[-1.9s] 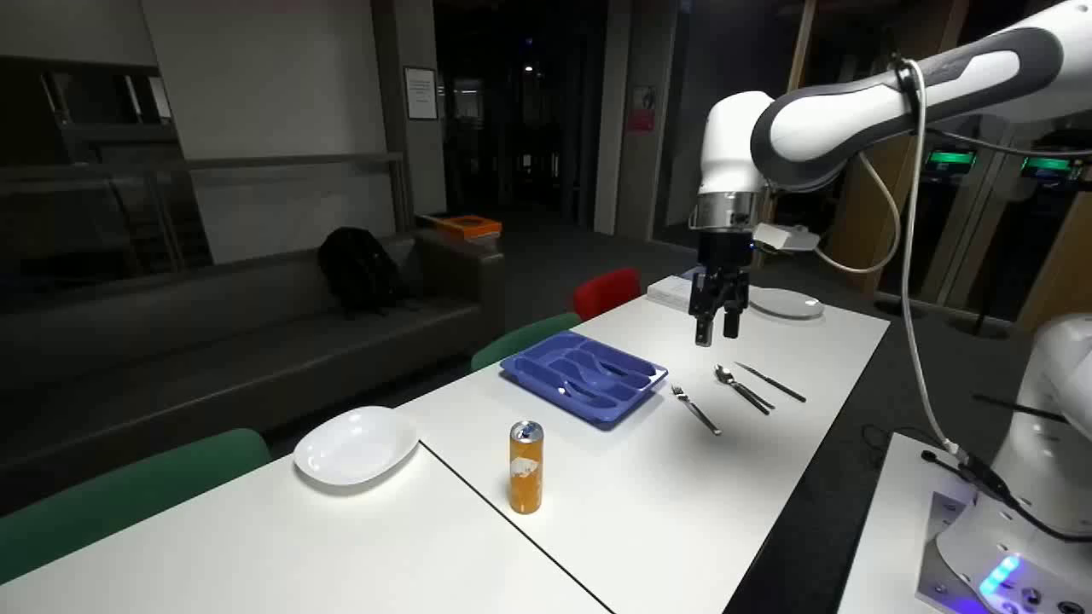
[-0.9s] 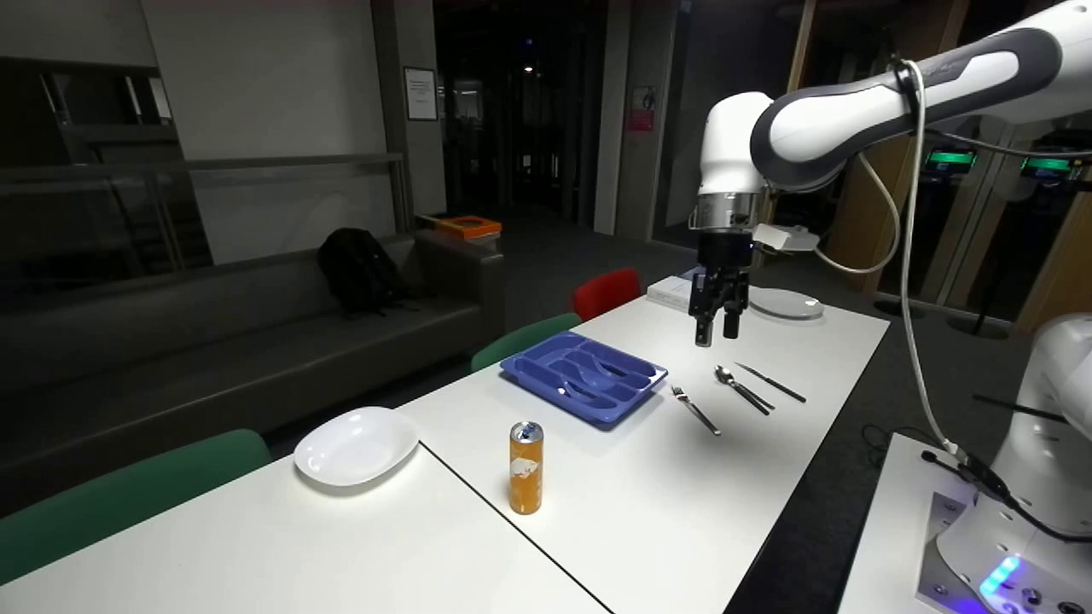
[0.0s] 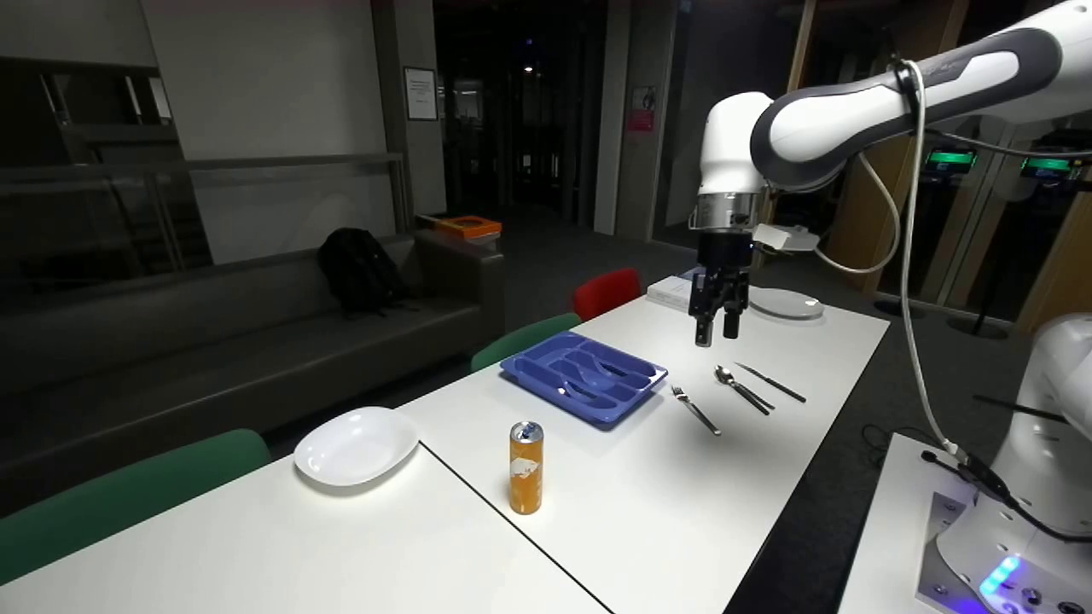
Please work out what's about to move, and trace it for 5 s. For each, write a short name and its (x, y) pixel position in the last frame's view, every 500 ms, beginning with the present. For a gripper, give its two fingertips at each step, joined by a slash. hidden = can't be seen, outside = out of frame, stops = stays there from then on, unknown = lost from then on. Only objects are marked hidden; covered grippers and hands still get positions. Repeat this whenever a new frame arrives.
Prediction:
gripper: (728, 337)/(702, 345) (725, 336)/(698, 344) (701, 315)/(671, 315) (707, 328)/(675, 324) (719, 341)/(688, 338) (718, 341)/(688, 338) (713, 342)/(683, 339) (723, 362)/(692, 360) (721, 375)/(689, 373) (718, 380)/(687, 379) (708, 401)/(675, 402)

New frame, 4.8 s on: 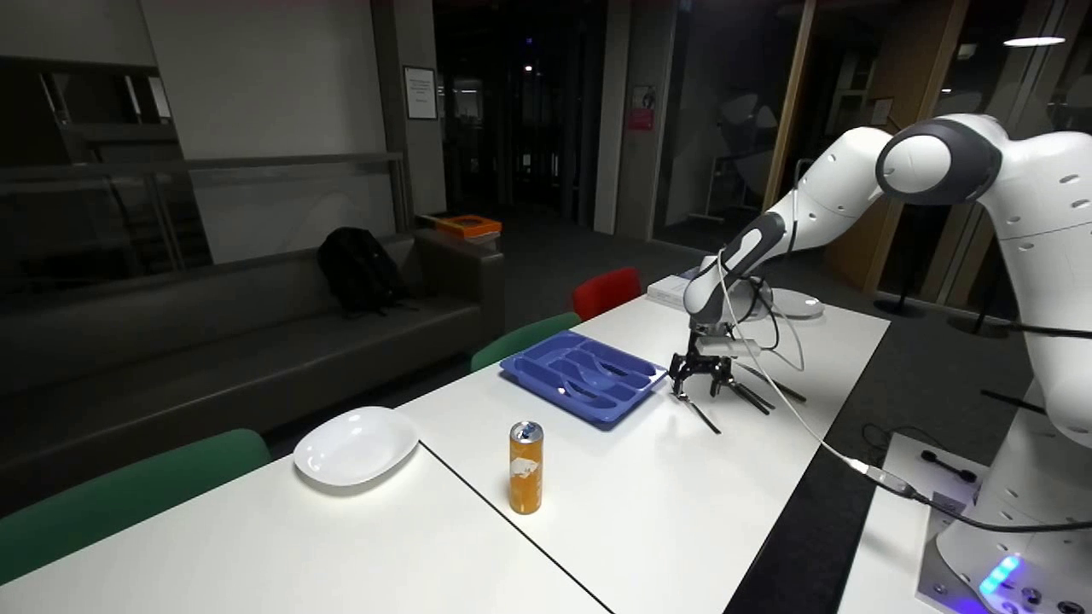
metal fork: (694, 409) (694, 409) (694, 409) (694, 409) (699, 408) (702, 406) (707, 401) (712, 394) (717, 387) (716, 391) (709, 377)
gripper: (712, 395)/(679, 395) (706, 401)/(672, 402) (713, 399)/(679, 403) (718, 400)/(686, 408) (711, 406)/(693, 411) (704, 406)/(701, 408) (705, 406)/(702, 407) (713, 403)/(710, 404) (718, 387)/(715, 388) stops

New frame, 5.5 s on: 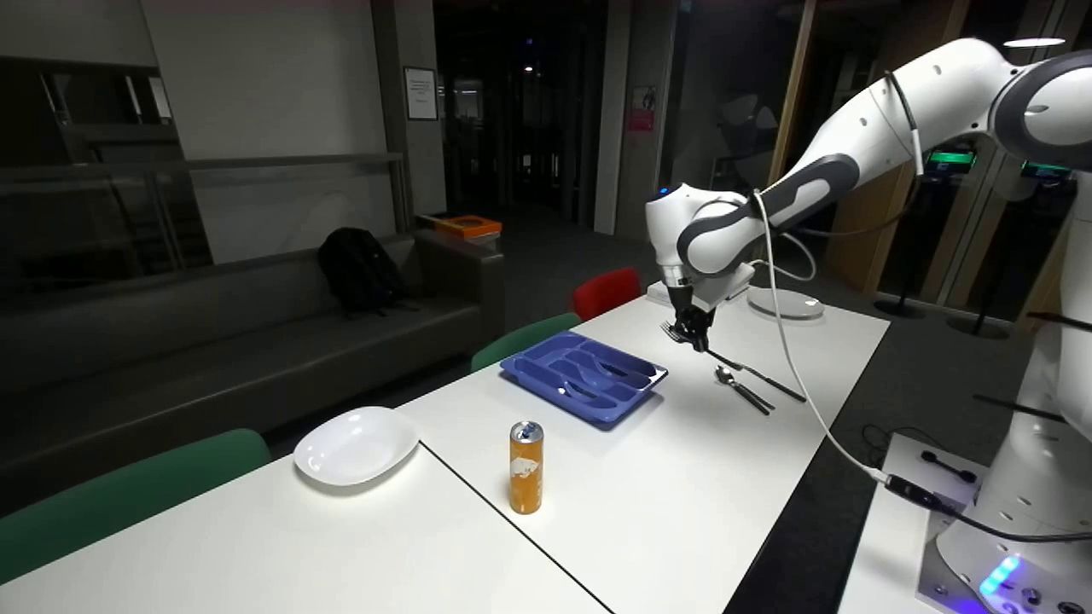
metal fork: (698, 346) (677, 325) (650, 331) (632, 336) (630, 332) (632, 336) (634, 342) (635, 345) stops
gripper: (702, 348)/(700, 350) (683, 324)/(681, 326) (652, 338)/(650, 340) (634, 334)/(633, 336) (632, 328)/(630, 330) (638, 340)/(636, 341) (638, 345)/(636, 346) (639, 347)/(637, 348) stops

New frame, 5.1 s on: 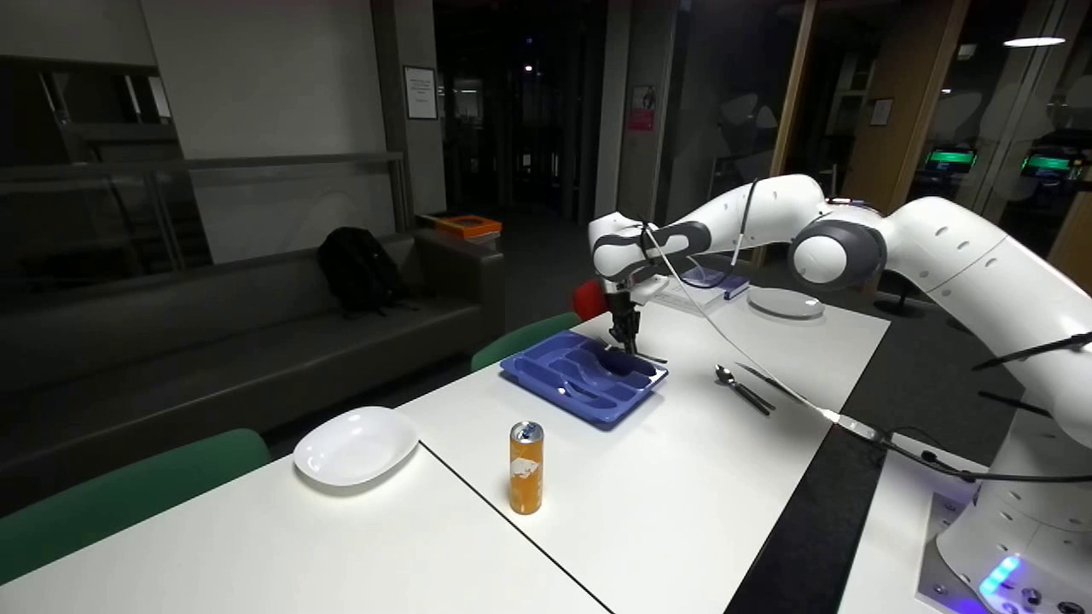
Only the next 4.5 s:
gripper: (633, 353)/(632, 355) (628, 353)/(626, 355) (630, 352)/(629, 353) (631, 353)/(630, 354) (630, 354)/(628, 355) (628, 355)/(626, 357) (627, 354)/(626, 356) (632, 349)/(623, 357) (631, 338)/(615, 352) (622, 319)/(604, 332)

